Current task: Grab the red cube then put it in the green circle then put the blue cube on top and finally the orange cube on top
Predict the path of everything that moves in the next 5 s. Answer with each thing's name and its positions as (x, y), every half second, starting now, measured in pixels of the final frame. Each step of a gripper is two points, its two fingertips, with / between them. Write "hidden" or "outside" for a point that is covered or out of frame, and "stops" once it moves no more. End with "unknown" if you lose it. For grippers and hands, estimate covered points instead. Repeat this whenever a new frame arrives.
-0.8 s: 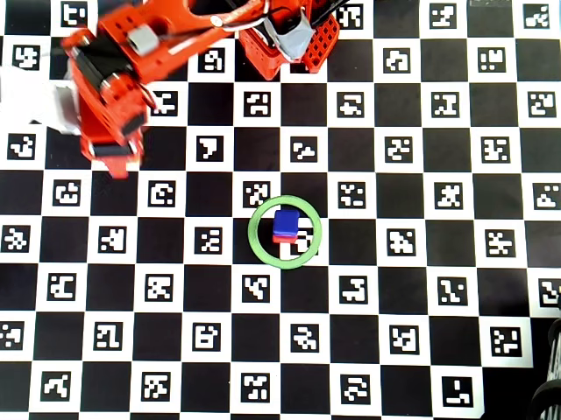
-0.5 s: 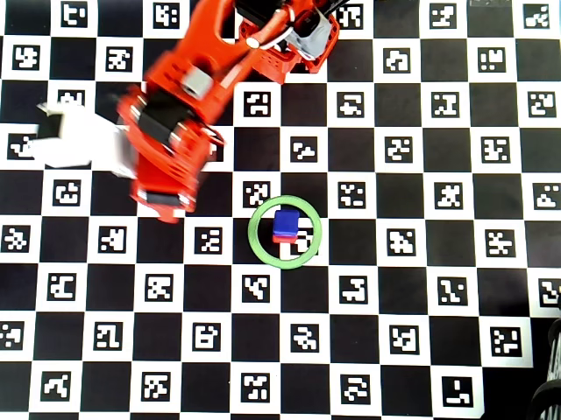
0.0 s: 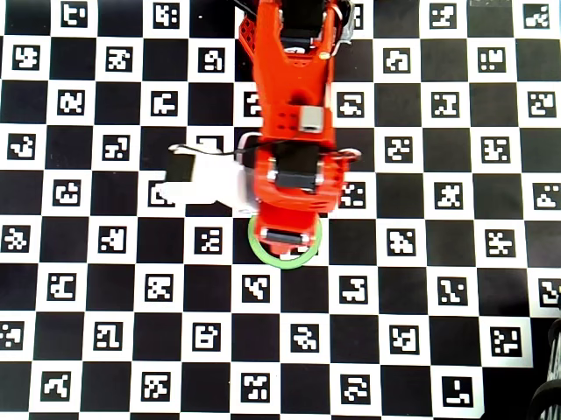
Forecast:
red robot gripper: (283, 224)/(280, 248) (305, 220)/(302, 243) (286, 217)/(282, 241) (280, 214)/(275, 238) (287, 215)/(284, 239) (285, 215)/(282, 238) (283, 211)/(281, 235) (283, 210)/(280, 235) (283, 210)/(280, 237) (283, 209)/(278, 258) (280, 196)/(274, 248)

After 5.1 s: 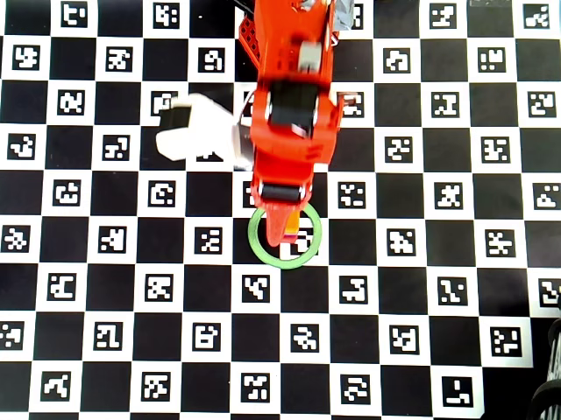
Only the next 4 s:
red robot gripper: (280, 193)/(273, 246) (272, 164)/(269, 173) (266, 168)/(272, 174) (274, 164)/(280, 168) (280, 163)/(286, 163) (282, 163)/(289, 163) (280, 157)/(288, 157) stops

